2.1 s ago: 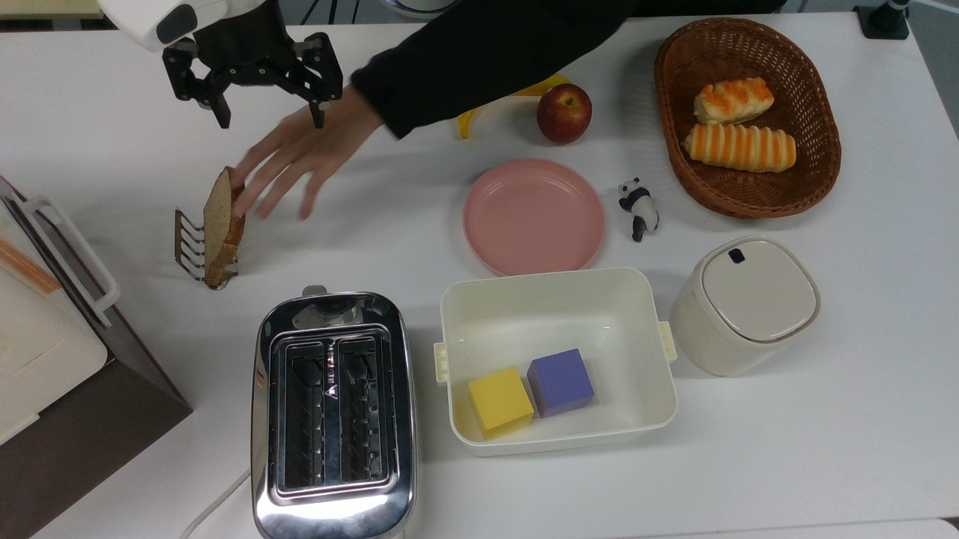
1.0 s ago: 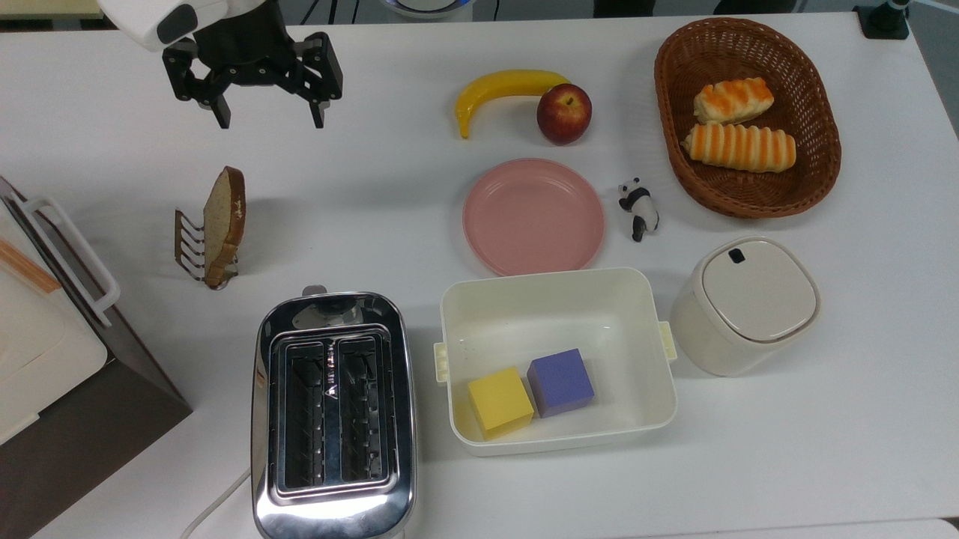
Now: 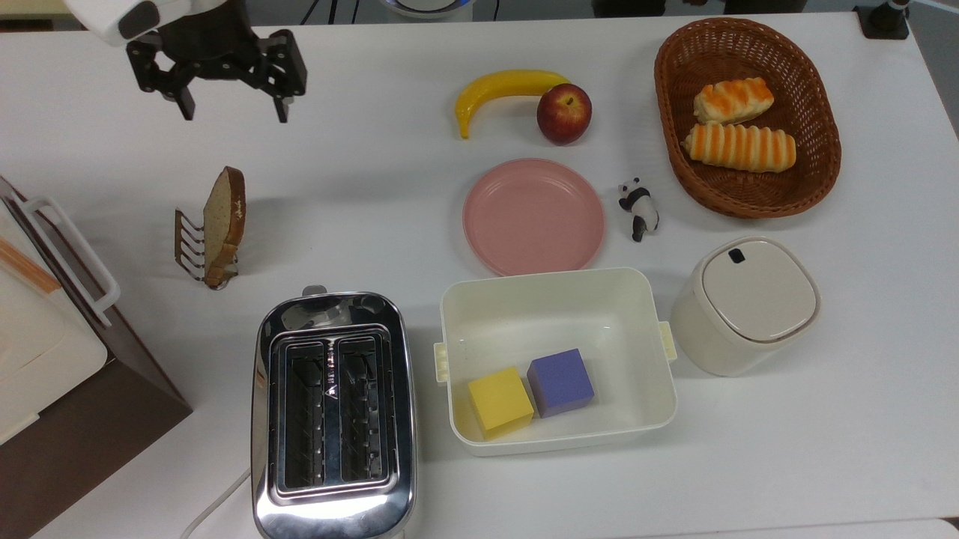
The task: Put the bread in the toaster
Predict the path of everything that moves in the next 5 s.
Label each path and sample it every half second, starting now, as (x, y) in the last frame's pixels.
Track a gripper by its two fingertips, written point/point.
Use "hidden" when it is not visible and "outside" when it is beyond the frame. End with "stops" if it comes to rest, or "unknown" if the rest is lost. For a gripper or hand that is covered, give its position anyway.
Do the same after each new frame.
slice of bread: (223, 226) (223, 226) (223, 226) (223, 226) (223, 226) (223, 226) (223, 226) (220, 228) (203, 220) (192, 235) (206, 302)
gripper: (192, 112)/(278, 115) (168, 124)/(249, 131) (180, 149)/(257, 156) (190, 172)/(250, 177) (212, 179)/(240, 180) (190, 176)/(262, 178) (214, 184)/(252, 185) (223, 184)/(235, 184) (203, 164)/(212, 164) (207, 180)/(215, 181) (226, 234)/(235, 235)

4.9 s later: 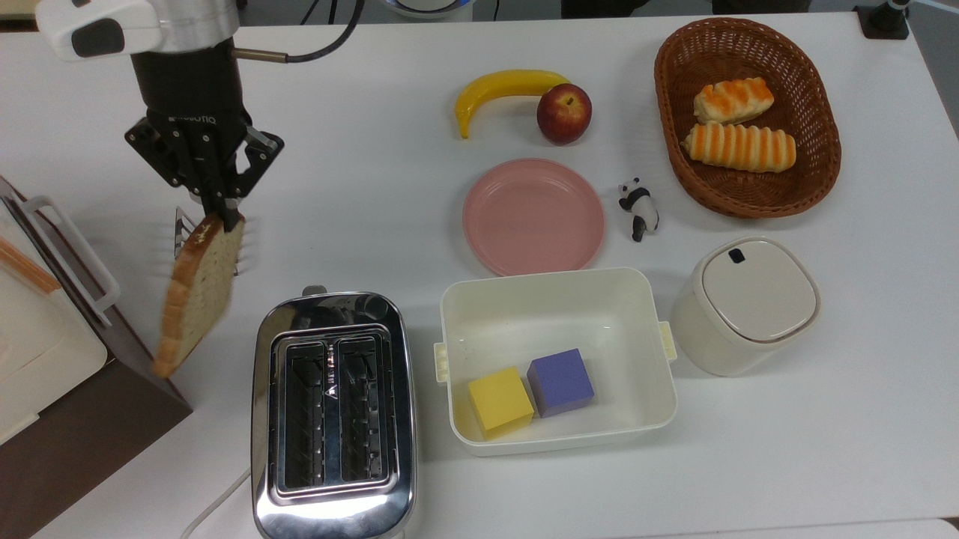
slice of bread: (199, 293) (249, 352) (293, 384) (298, 386) (297, 393) (298, 401) (298, 401) (298, 401) (298, 401) (294, 403) (288, 401)
gripper: (221, 225)/(229, 227) (276, 276)/(285, 277) (322, 314)/(330, 314) (325, 316)/(334, 317) (278, 307)/(338, 312) (271, 305)/(335, 310) (284, 310)/(344, 316) (295, 323)/(332, 328) (277, 322)/(334, 328) (275, 339)/(307, 343) (284, 339)/(308, 342)

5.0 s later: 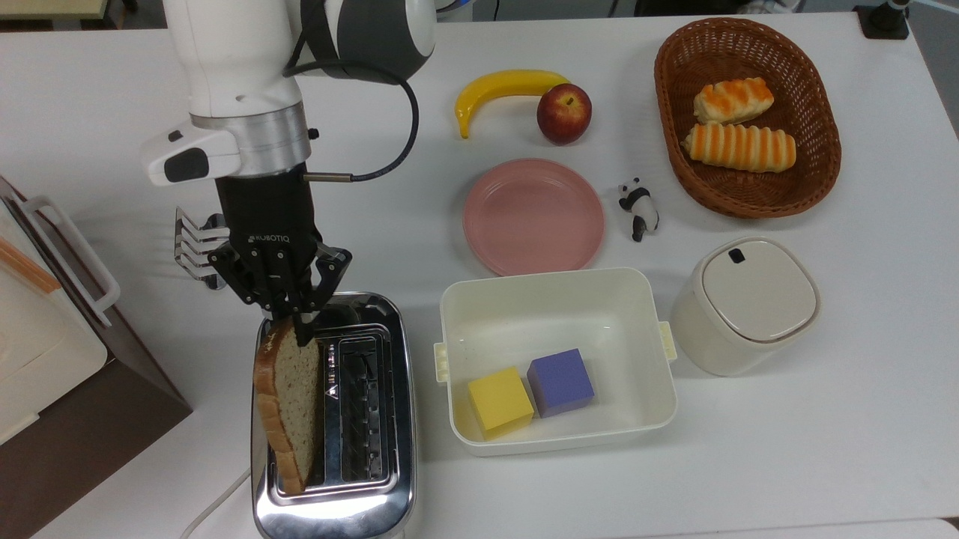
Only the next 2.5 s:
slice of bread: (288, 401) (293, 380) (294, 387) (294, 421) stops
gripper: (286, 340)/(306, 342) (297, 315)/(307, 316) (293, 312)/(314, 314) (268, 303)/(331, 309) (249, 267)/(333, 273) (253, 191)/(337, 198)

